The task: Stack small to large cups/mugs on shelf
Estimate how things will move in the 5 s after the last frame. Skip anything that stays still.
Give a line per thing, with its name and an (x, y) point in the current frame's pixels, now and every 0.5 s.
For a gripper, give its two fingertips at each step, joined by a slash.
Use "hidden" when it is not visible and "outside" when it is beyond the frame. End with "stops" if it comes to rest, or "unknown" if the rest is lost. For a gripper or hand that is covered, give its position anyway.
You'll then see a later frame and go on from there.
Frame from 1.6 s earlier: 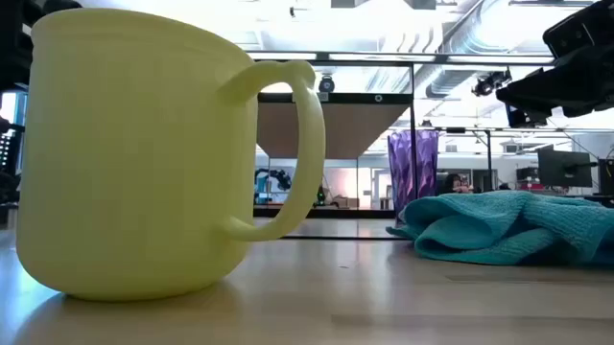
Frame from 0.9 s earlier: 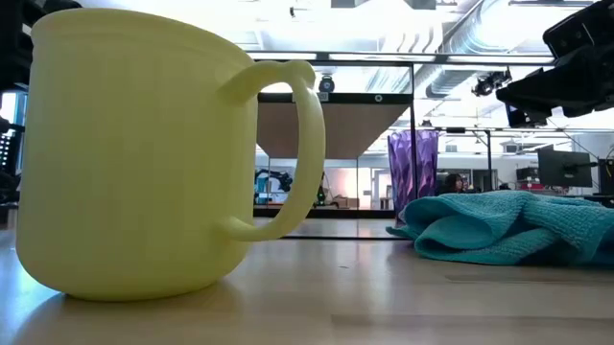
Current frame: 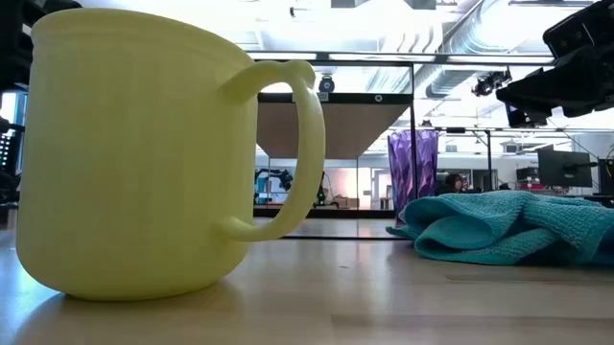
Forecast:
robot's left gripper: (150, 66)/(145, 63) (150, 66)/(145, 63) (150, 66)/(145, 63) (137, 19)/(131, 14) outside outside outside outside outside stops
robot's right gripper: (504, 93)/(495, 97) (522, 78)/(511, 86) (520, 80)/(509, 86) outside (507, 0)/(498, 11) outside outside/(392, 10) outside outside outside outside

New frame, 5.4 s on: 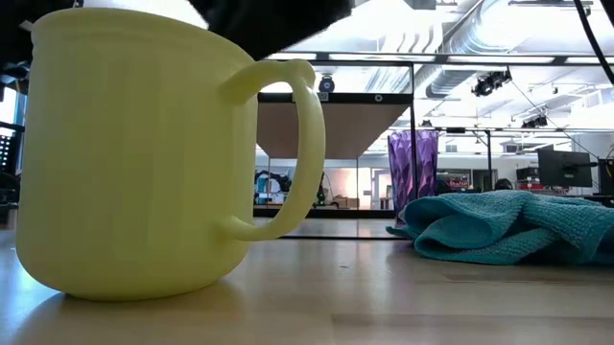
yellow mug: (153, 154) (153, 154) (153, 154) (160, 153) (185, 163) (210, 123) (238, 36) (269, 13) (293, 22) (316, 31) (323, 43)
robot's left gripper: (65, 1)/outside (71, 5)/outside (72, 7)/outside (72, 8)/outside (74, 9)/outside (75, 9)/(61, 0) (74, 10)/(61, 1) (76, 12)/(63, 3) (76, 12)/(63, 3) (78, 19)/(65, 10) (90, 23)/(79, 15)
robot's right gripper: (224, 61)/(210, 66) (254, 16)/(234, 24) (260, 57)/(240, 62) (260, 85)/(240, 88) (256, 114)/(253, 114) (248, 84)/(248, 84) outside outside outside (337, 7)/(337, 7) (337, 3)/(337, 3)

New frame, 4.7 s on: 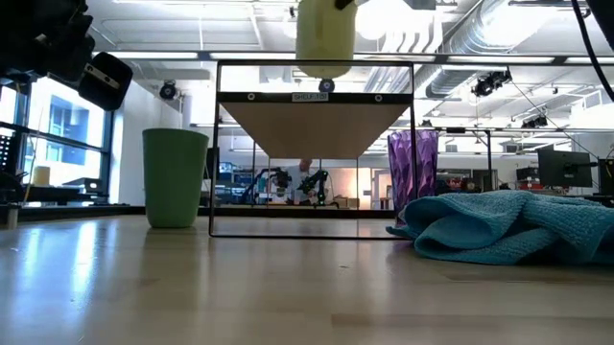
yellow mug: (325, 34) (322, 49) (319, 64) (318, 68) (317, 65) (315, 60) (310, 62) (313, 69) (315, 74) stops
robot's right gripper: (338, 9)/(338, 9) (337, 1)/(337, 1) (331, 39)/(331, 39) (329, 46)/(329, 46) (329, 41)/(329, 41) (328, 33)/(328, 33) (322, 42)/(322, 42) (322, 51)/(322, 51) (329, 54)/(324, 60) (329, 47)/(322, 57) (326, 41)/(320, 54)

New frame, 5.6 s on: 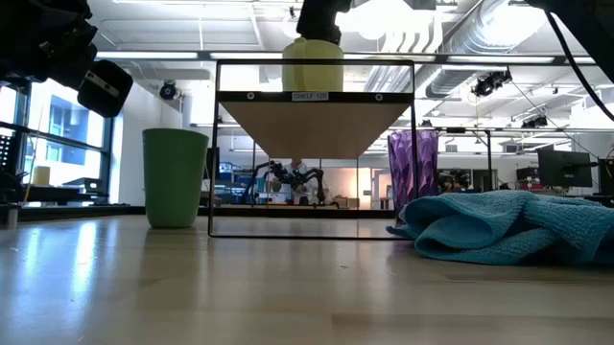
yellow mug: (313, 75) (314, 75) (314, 75) (312, 75) (313, 75) (315, 75) (321, 71) (324, 70) (326, 71) (327, 70) (328, 66)
robot's right gripper: (300, 35)/(301, 51) (293, 42)/(298, 56) (290, 44)/(298, 59) (279, 48)/(290, 67) (284, 70)/(293, 87) (303, 74)/(303, 75) (324, 68)/(323, 70) (326, 65)/(322, 77) (318, 66)/(317, 78) (316, 61)/(316, 73) (324, 63)/(324, 63)

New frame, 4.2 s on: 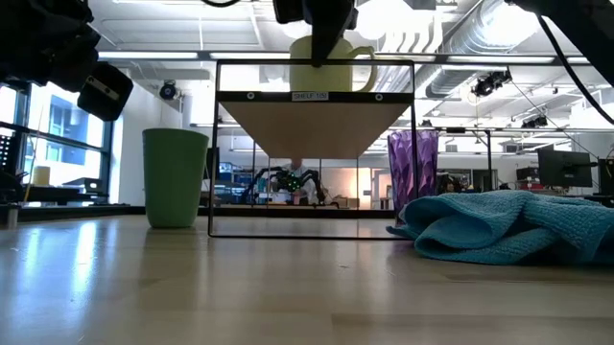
robot's right gripper: (316, 67)/(317, 79) (320, 61)/(319, 69) (326, 62)/(325, 63) (330, 61)/(329, 61) (329, 62)/(329, 62) (331, 64)/(331, 64) stops

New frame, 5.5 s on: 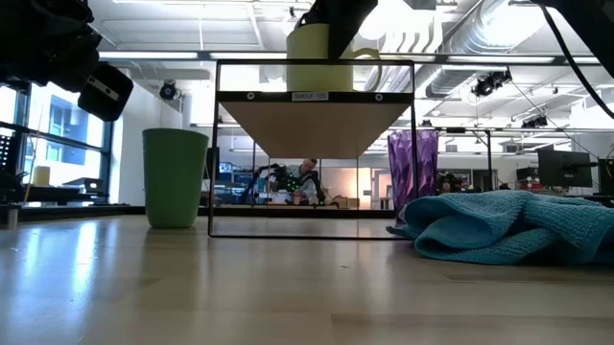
robot's left gripper: (95, 40)/(84, 32) (95, 40)/(84, 32) (95, 40)/(84, 32) (95, 40)/(84, 32) (105, 51)/(96, 43) (135, 59)/(128, 52) (155, 51)/(153, 46) (150, 66)/(149, 64) (145, 70)/(144, 67) (150, 79)/(152, 76) (173, 99)/(176, 95)
robot's right gripper: (333, 61)/(328, 65) (335, 58)/(327, 66) (335, 54)/(324, 65) outside outside outside outside outside outside outside outside

